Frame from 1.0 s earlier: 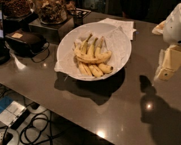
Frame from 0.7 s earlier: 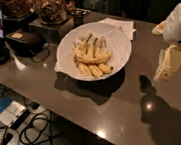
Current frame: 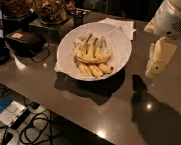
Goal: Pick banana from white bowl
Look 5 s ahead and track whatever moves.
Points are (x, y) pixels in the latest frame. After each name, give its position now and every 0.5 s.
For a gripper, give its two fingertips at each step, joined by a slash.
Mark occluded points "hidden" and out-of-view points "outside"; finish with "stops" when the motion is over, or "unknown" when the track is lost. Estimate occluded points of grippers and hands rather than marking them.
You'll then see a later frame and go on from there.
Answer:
robot gripper: (150, 77)/(145, 30) (138, 73)/(134, 29) (132, 73)/(128, 28) (116, 70)/(114, 29) (104, 67)/(103, 29) (99, 63)/(101, 34) (98, 62)/(99, 39) (97, 62)/(98, 42) (94, 63)/(96, 45) (94, 62)/(96, 46) (94, 62)/(96, 48)

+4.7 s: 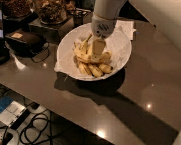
yellow banana: (92, 57) (92, 57) (92, 57) (92, 57) (92, 57) (92, 58) (93, 58) (93, 58) (86, 52) (77, 48) (70, 49)
robot gripper: (95, 61)/(96, 47) (94, 62)/(95, 49) (94, 63)/(95, 50) (94, 65)/(95, 52) (94, 65)/(95, 54) (94, 65)/(95, 55) (94, 66)/(95, 56) (93, 66)/(94, 56) (85, 60)/(86, 50) (77, 56)/(78, 46) (71, 58)/(72, 47)

